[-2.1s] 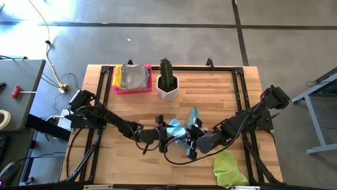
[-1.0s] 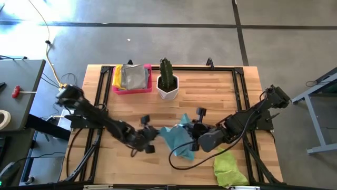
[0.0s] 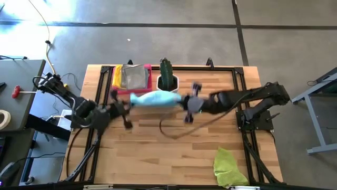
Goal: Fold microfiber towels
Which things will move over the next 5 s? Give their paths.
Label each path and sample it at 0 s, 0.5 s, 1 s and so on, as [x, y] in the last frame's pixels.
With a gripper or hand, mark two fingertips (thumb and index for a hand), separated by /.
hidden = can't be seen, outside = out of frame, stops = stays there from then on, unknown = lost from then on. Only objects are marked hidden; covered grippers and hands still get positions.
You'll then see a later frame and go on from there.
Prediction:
blue microfiber towel: [155, 99] [161, 132] [161, 128] [160, 125] [160, 124] [159, 123] [159, 122] [159, 122] [165, 127] [166, 129] [167, 130]
robot's left gripper: [139, 101]/[139, 101] [145, 155]/[145, 155] [143, 131]/[143, 131] [143, 115]/[143, 115] [144, 111]/[144, 111] [142, 108]/[143, 111] [140, 105]/[141, 110] [143, 120]/[142, 125] [147, 130]/[148, 136] [149, 133]/[150, 139] [150, 133]/[151, 139]
robot's right gripper: [179, 99]/[179, 99] [180, 147]/[180, 147] [180, 129]/[180, 129] [179, 115]/[179, 115] [179, 108]/[181, 105] [180, 113]/[182, 109] [181, 124]/[183, 121] [185, 126]/[188, 123] [185, 121]/[187, 119] [183, 114]/[188, 111] [179, 121]/[183, 118]

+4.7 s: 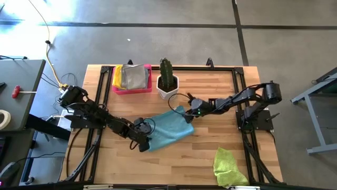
blue microfiber towel: [166, 129] [167, 131] [177, 130] [187, 129] [185, 129] [184, 129] [177, 122] stops
robot's left gripper: [150, 133]/[151, 139] [150, 133]/[151, 139] [152, 136]/[153, 141] [157, 144]/[157, 150] [157, 147]/[157, 153] [159, 143]/[158, 149] [159, 140]/[158, 147] [157, 144]/[156, 151] [159, 137]/[159, 143] [162, 128]/[163, 134] [163, 123]/[165, 128]
robot's right gripper: [182, 116]/[186, 113] [180, 127]/[183, 123] [185, 127]/[185, 127] [201, 121]/[201, 121] [201, 120]/[201, 120] [183, 123]/[183, 123] [174, 122]/[176, 121] [166, 115]/[168, 111] [177, 125]/[178, 120] [191, 118]/[193, 114] [203, 111]/[204, 108]

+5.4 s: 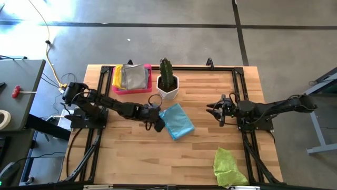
blue microfiber towel: [177, 121] [177, 121] [177, 121] [177, 121] [177, 120] [168, 115] [146, 99] [138, 83] [133, 77] [130, 76] [130, 75]
robot's left gripper: [160, 117]/[163, 121] [158, 118]/[163, 121] [160, 120]/[167, 122] [165, 116]/[172, 116] [169, 115]/[169, 115] [161, 110]/[161, 111] [144, 92]/[144, 92] [138, 73]/[138, 73] [127, 69]/[127, 69] [122, 70]/[122, 70] [121, 69]/[124, 69]

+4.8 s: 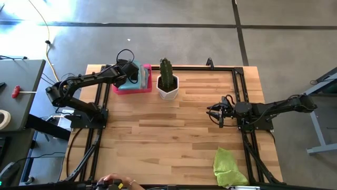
human hand: [107, 183]/[98, 181] [112, 185]/[104, 185] outside [124, 186]/[120, 183] [123, 185]/[118, 183] [121, 184]/[115, 183] [119, 183]/[112, 183] outside outside outside outside
robot's left gripper: [122, 69]/[123, 69] [129, 67]/[135, 69] [134, 71]/[141, 75] [136, 75]/[142, 78] [126, 69]/[133, 71] [137, 74]/[143, 77] [124, 69]/[131, 70] [144, 81]/[149, 84] [158, 109]/[162, 115] [165, 127]/[167, 134] [165, 128]/[167, 134]

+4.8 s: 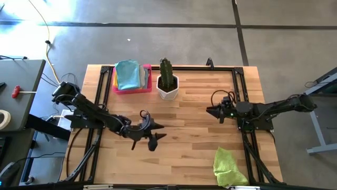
green microfiber towel: [228, 169] [228, 169] [228, 169] [228, 169] [228, 169] [228, 169] [206, 148] [186, 129] [183, 124] stops
robot's right gripper: [206, 110]/[207, 108] [205, 111]/[205, 109] [211, 134]/[212, 132] [227, 159]/[229, 156] [223, 154]/[226, 151] [227, 174]/[228, 171] [212, 165]/[212, 161] [189, 140]/[190, 135] [180, 140]/[180, 135] [176, 137]/[176, 131] [177, 136]/[177, 135]

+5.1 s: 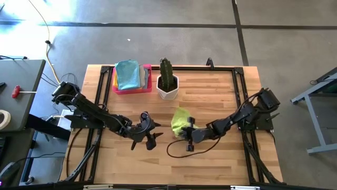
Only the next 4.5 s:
green microfiber towel: [183, 123] [181, 124] [180, 123] [180, 123] [180, 122] [178, 120] [175, 119] [174, 118] [167, 108] [168, 98]
robot's left gripper: [161, 126]/[163, 133] [165, 123]/[167, 131] [172, 114]/[176, 121] [173, 109]/[177, 116] [173, 101]/[178, 107] [157, 105]/[163, 110] [158, 111]/[161, 114] [162, 118]/[162, 118] [153, 101]/[153, 101] [153, 95]/[153, 95]
robot's right gripper: [178, 135]/[178, 135] [180, 127]/[180, 127] [180, 116]/[180, 116] [179, 109]/[179, 109] [179, 108]/[179, 108] [179, 108]/[179, 108] [178, 110]/[178, 110] [180, 115]/[180, 115] [192, 96]/[192, 96] [191, 87]/[191, 87]

